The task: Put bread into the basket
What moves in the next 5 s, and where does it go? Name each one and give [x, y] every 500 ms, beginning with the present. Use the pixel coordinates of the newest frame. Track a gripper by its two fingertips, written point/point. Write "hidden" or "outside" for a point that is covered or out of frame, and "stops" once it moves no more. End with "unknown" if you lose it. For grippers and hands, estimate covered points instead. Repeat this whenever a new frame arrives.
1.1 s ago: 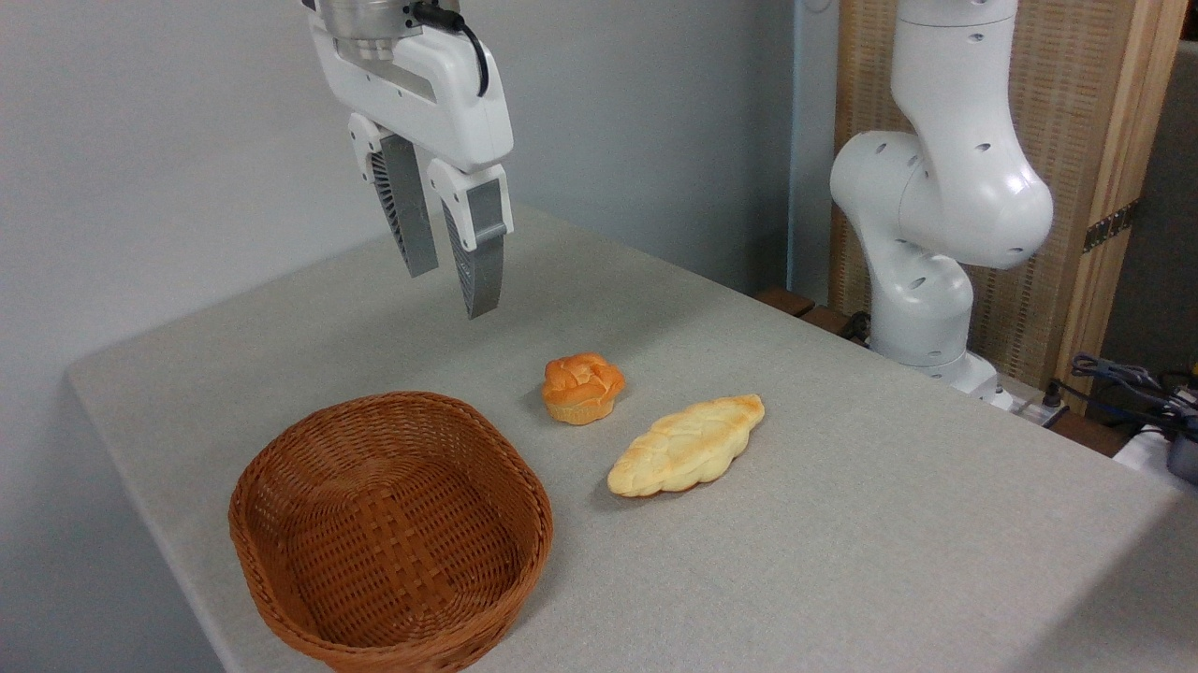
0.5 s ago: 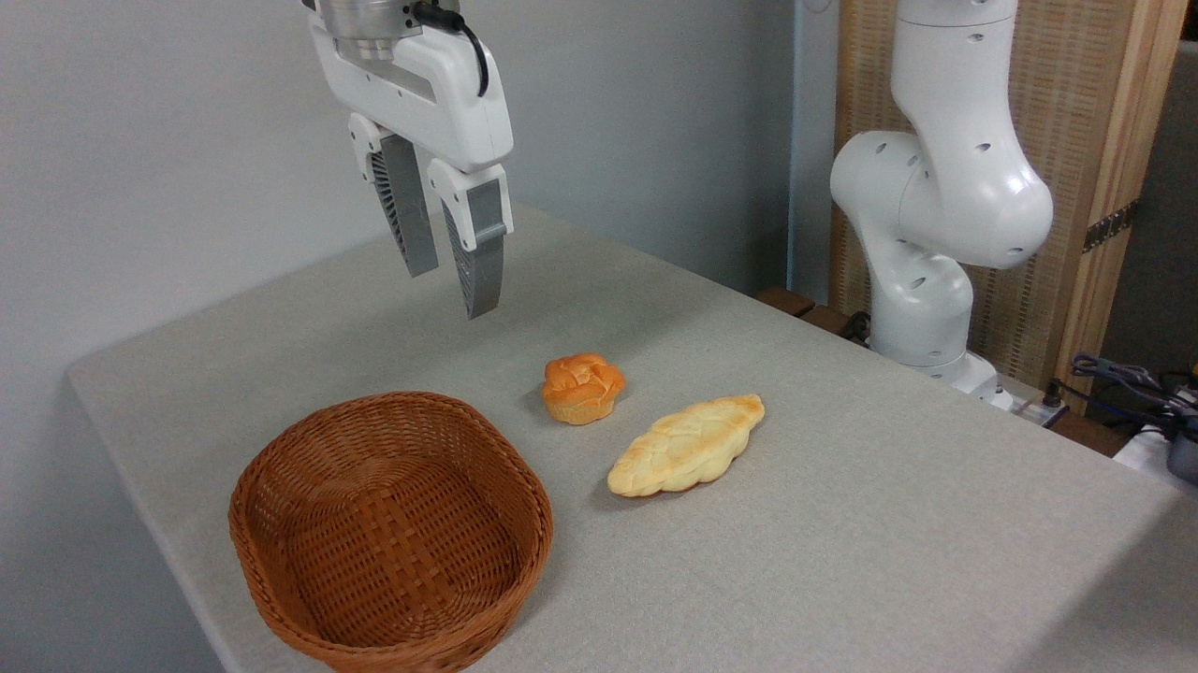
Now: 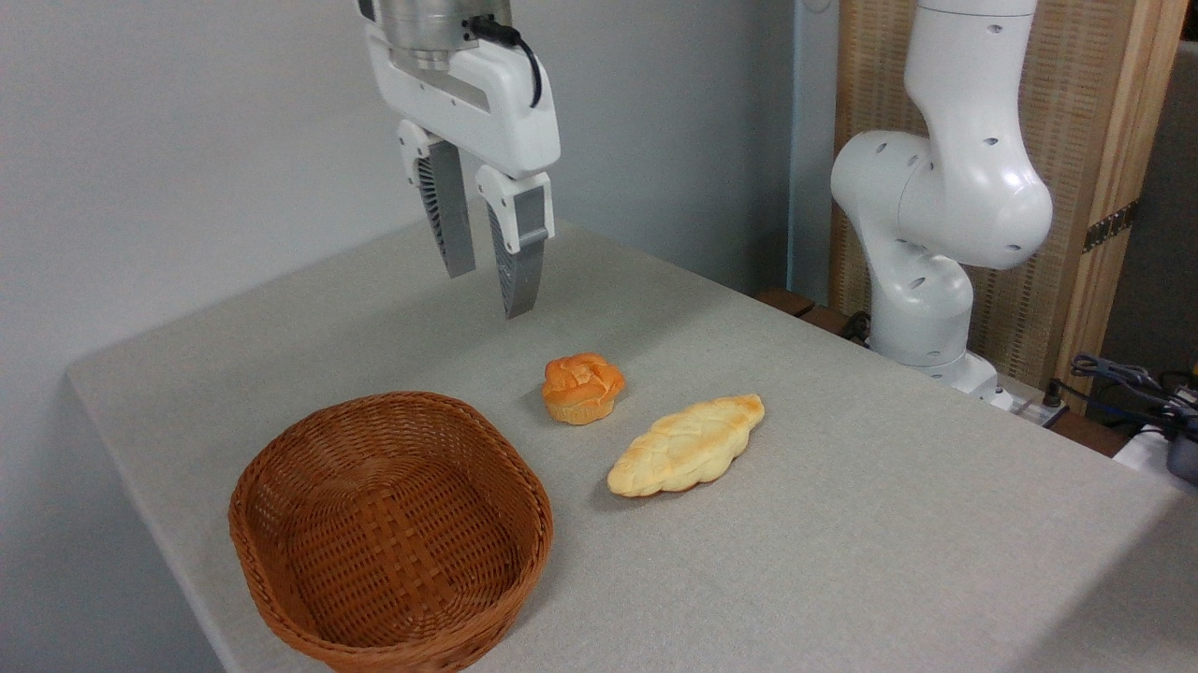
orange muffin-shaped bread: [582, 387] [582, 387] [582, 387] [582, 387] [582, 387] [582, 387] [578, 385] [580, 383] [495, 386] [409, 389] [356, 400]
white robot gripper with grey fingers: [461, 273]/[518, 314] [531, 293]/[575, 331] [560, 335]/[597, 372] [567, 348]/[603, 385] [569, 353]/[603, 391] [569, 361]/[601, 398] [567, 366]/[592, 396] [569, 363]/[593, 389] [487, 365]/[507, 392] [405, 367]/[421, 395] [354, 378]/[366, 407]

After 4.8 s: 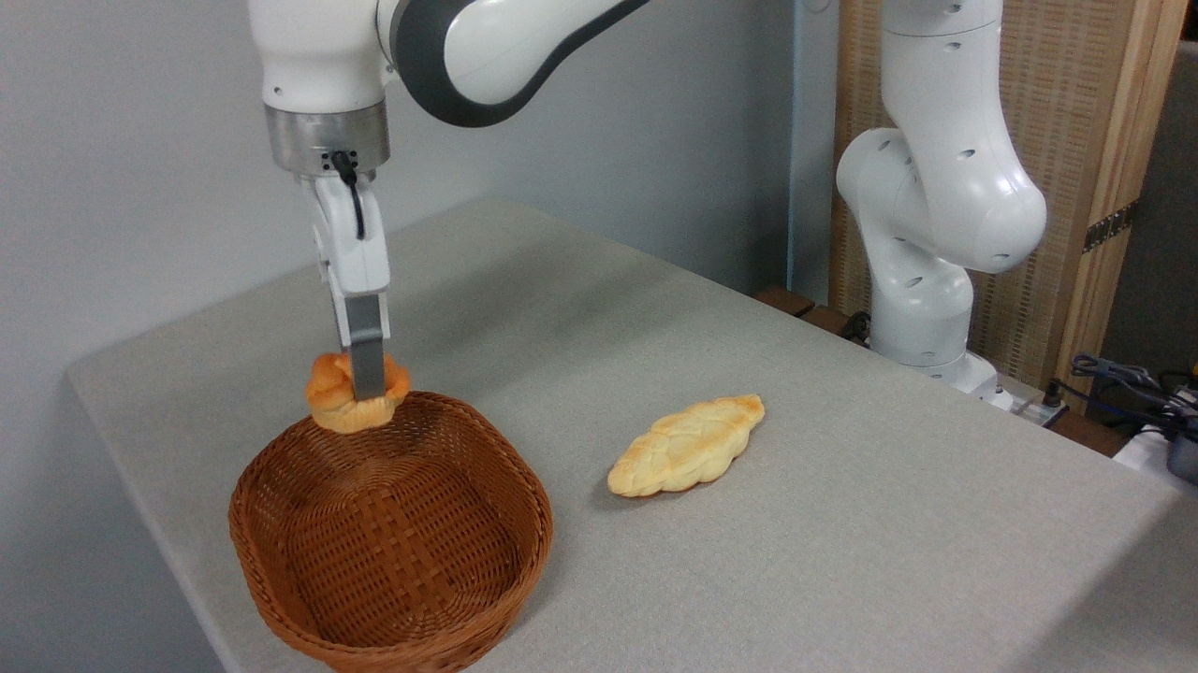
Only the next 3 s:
orange muffin-shaped bread: [357, 391] [354, 415] [361, 448] [382, 490] stops
white robot gripper with grey fingers: [356, 368]/[369, 396] [352, 392]/[362, 423] [349, 396]/[361, 437] [358, 381]/[374, 427] [403, 325]/[440, 366] [437, 285]/[503, 325] [442, 282]/[511, 322]

